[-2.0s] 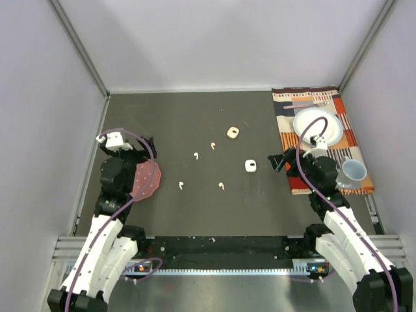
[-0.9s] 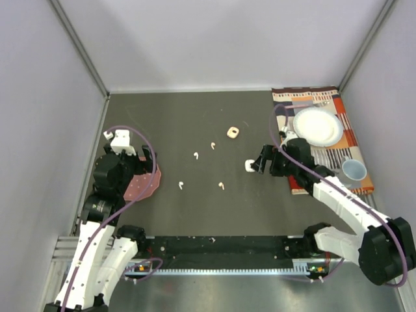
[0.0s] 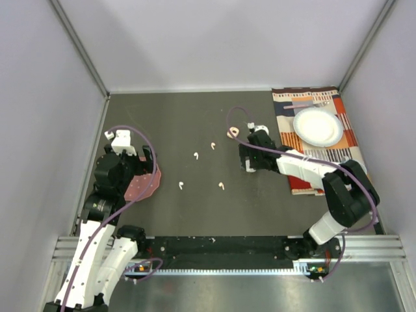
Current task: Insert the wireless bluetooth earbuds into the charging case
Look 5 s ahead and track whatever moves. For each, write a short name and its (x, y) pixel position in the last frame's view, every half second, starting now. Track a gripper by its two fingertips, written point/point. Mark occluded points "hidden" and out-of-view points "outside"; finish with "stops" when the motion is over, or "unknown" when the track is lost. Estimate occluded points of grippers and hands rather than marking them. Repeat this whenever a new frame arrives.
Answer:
white charging case: (250, 166) (250, 166) (250, 166) (257, 170) stops
robot's right gripper: (243, 165)/(263, 162) (245, 162)/(262, 161) (246, 160)/(260, 161) (254, 164)/(266, 167) stops

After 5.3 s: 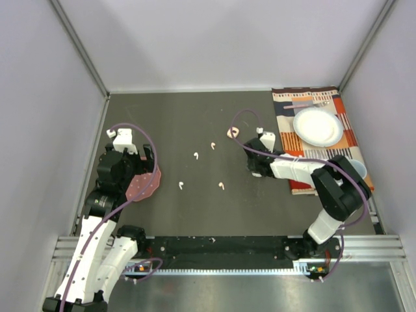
white charging case: (257, 171) (252, 165) (248, 159) (243, 153) (241, 150) (240, 148) (239, 147) (235, 147) (229, 146) (223, 148) (222, 161)
robot's left gripper: (131, 154)/(154, 154) (131, 154)/(154, 154) (134, 154)/(158, 154) (173, 162)/(190, 166) (211, 167)/(228, 174) (223, 150)/(241, 155) (228, 150)/(243, 153) (231, 146)/(242, 148) (234, 147)/(239, 148) (220, 148)/(224, 151) (219, 161)/(223, 166)
robot's right gripper: (252, 166)/(264, 168) (254, 168)/(264, 170) (249, 168)/(258, 170) (240, 145)/(247, 150) (237, 140)/(243, 146) (238, 141)/(243, 146) (236, 141)/(241, 147) (235, 141)/(239, 147) (232, 139)/(240, 148) (235, 138)/(249, 142) (229, 149)/(236, 154)

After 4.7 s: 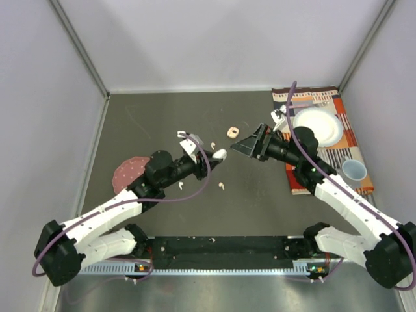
robot's right gripper: (230, 145)/(240, 148) (228, 150)/(234, 156) (222, 155)/(226, 163) (223, 154)/(224, 159) (222, 155)/(224, 160) (222, 156)/(223, 160) (222, 154)/(223, 160) (222, 154)/(222, 159) (223, 152)/(222, 157) stops

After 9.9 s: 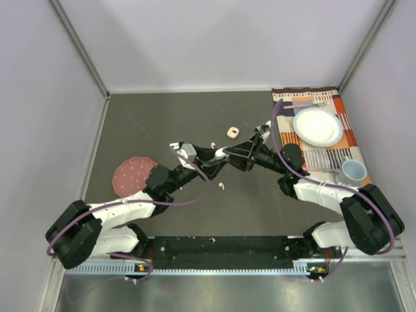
white charging case: (222, 154) (222, 154) (222, 153) (222, 153) (222, 155) (216, 164) (214, 174) stops
robot's left gripper: (224, 150)/(230, 158) (224, 149)/(230, 158) (223, 150)/(230, 159) (225, 151)/(229, 155) (225, 152)/(228, 156) (219, 162)/(222, 168) (219, 175)/(221, 181) stops
robot's right gripper: (223, 150)/(222, 156) (223, 150)/(222, 156) (223, 150)/(222, 155) (223, 150)/(222, 155) (224, 148)/(222, 156) (228, 147)/(236, 147) (228, 171)/(240, 162) (222, 179)/(234, 168) (219, 181)/(232, 171) (218, 179)/(233, 170) (217, 176)/(231, 167)

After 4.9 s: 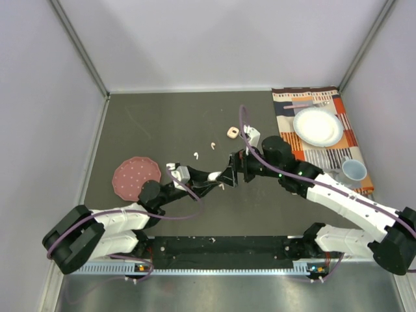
white charging case: (215, 177) (212, 176) (195, 169) (183, 163) (179, 164) (177, 165) stops
robot's left gripper: (220, 176)/(222, 181) (217, 177)/(219, 183) (201, 168)/(204, 174) (186, 164)/(190, 170) (183, 163)/(186, 168) (182, 165)/(185, 171) stops
robot's right gripper: (217, 177)/(232, 168) (213, 166)/(228, 158) (221, 152)/(237, 146) (226, 160)/(243, 159) (212, 155)/(227, 153) (194, 151)/(207, 148) (193, 155)/(203, 152) (193, 152)/(201, 150) (191, 155)/(198, 153) stops

